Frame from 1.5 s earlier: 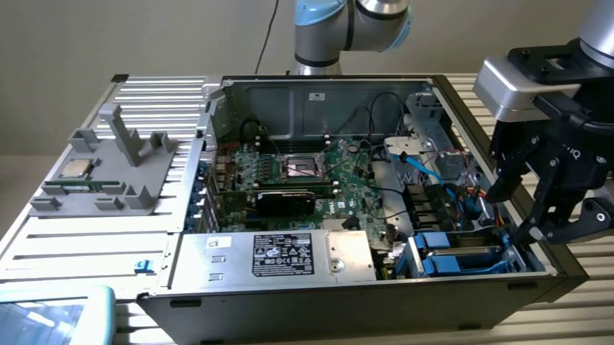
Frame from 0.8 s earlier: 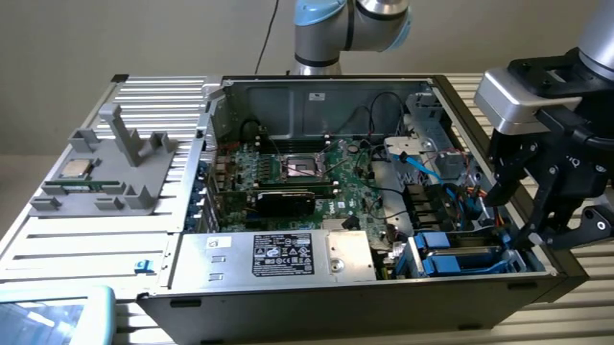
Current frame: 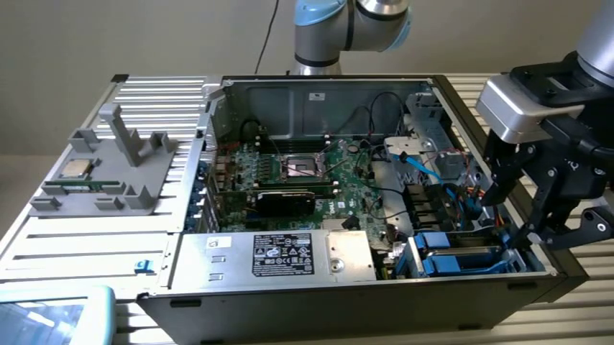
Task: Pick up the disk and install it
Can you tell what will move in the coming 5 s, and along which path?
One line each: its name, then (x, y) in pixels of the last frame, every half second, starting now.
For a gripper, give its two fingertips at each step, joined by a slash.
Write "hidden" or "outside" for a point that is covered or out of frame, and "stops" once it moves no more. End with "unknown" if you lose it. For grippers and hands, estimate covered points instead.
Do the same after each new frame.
gripper: (494, 203)/(520, 240) (493, 204)/(521, 240) (492, 205)/(521, 241) (490, 206)/(519, 243) (488, 206)/(517, 242) (488, 210)/(515, 245) (487, 214)/(510, 242) (484, 212)/(506, 240) (482, 212)/(504, 240) (481, 215)/(503, 243) (483, 216)/(505, 245)

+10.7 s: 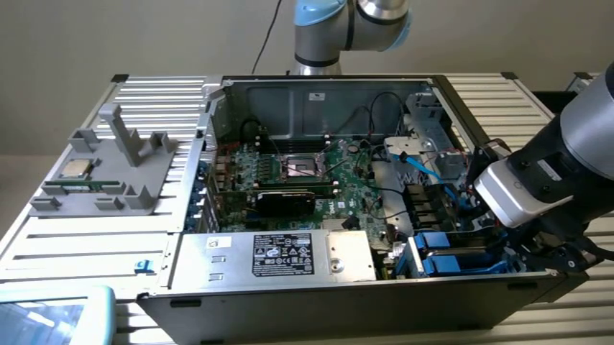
gripper: (476, 217)/(496, 245) (475, 217)/(495, 244) (474, 217)/(495, 244) (478, 223)/(489, 239) (481, 228)/(485, 233) (486, 223)/(490, 228) (490, 222)/(494, 227) (492, 223)/(497, 228) (493, 223)/(498, 228) (491, 223)/(496, 228) (486, 222)/(491, 227)

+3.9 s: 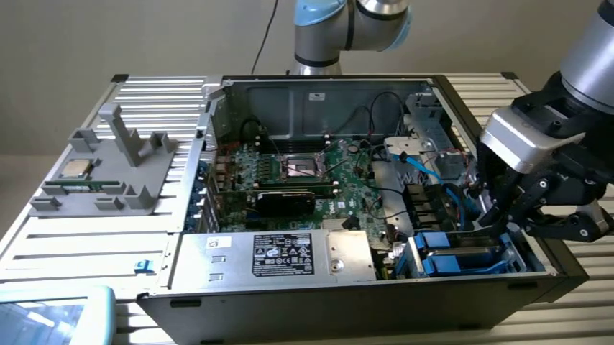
gripper: (493, 223)/(498, 228) (492, 224)/(497, 229) (487, 222)/(492, 227) (482, 220)/(486, 225) stops

